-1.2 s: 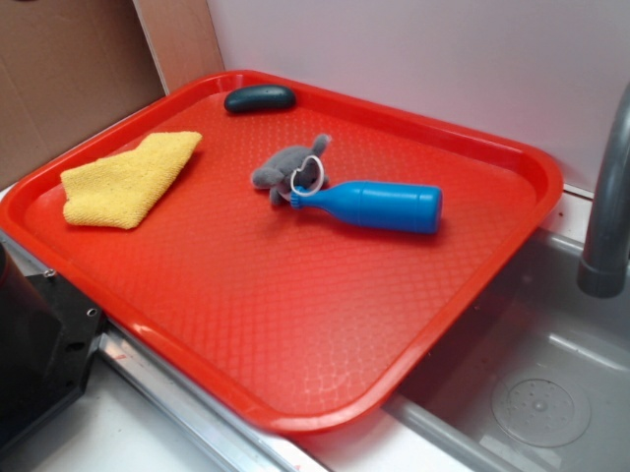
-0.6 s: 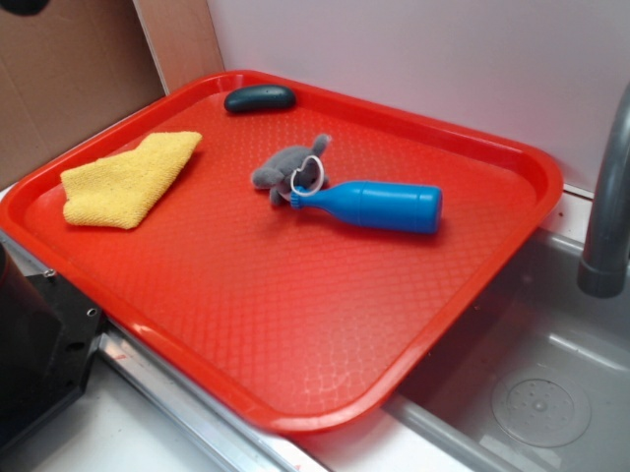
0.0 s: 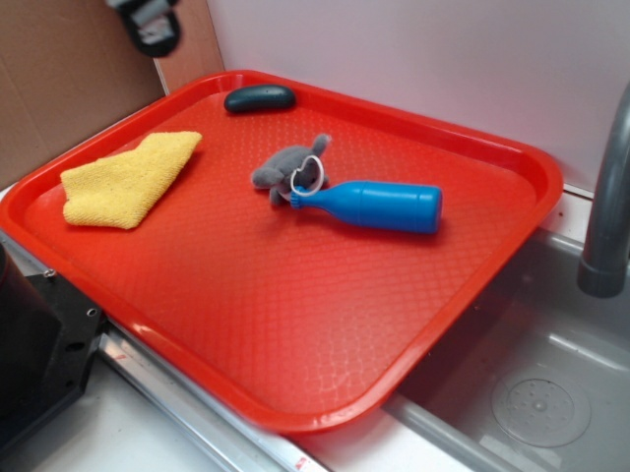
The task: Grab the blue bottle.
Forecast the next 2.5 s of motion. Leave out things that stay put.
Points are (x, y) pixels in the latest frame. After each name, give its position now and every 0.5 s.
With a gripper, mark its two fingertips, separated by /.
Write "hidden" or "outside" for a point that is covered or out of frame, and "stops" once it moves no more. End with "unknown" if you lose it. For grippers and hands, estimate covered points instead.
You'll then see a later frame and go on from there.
blue plastic bottle: (372, 206) (372, 206) (372, 206) (372, 207) (344, 186) (274, 128)
robot's right gripper: (150, 7)/(175, 45) (299, 59)/(306, 109) (377, 147)/(373, 200) (402, 200)/(397, 254) (411, 211)/(409, 254) (316, 136)/(335, 177)

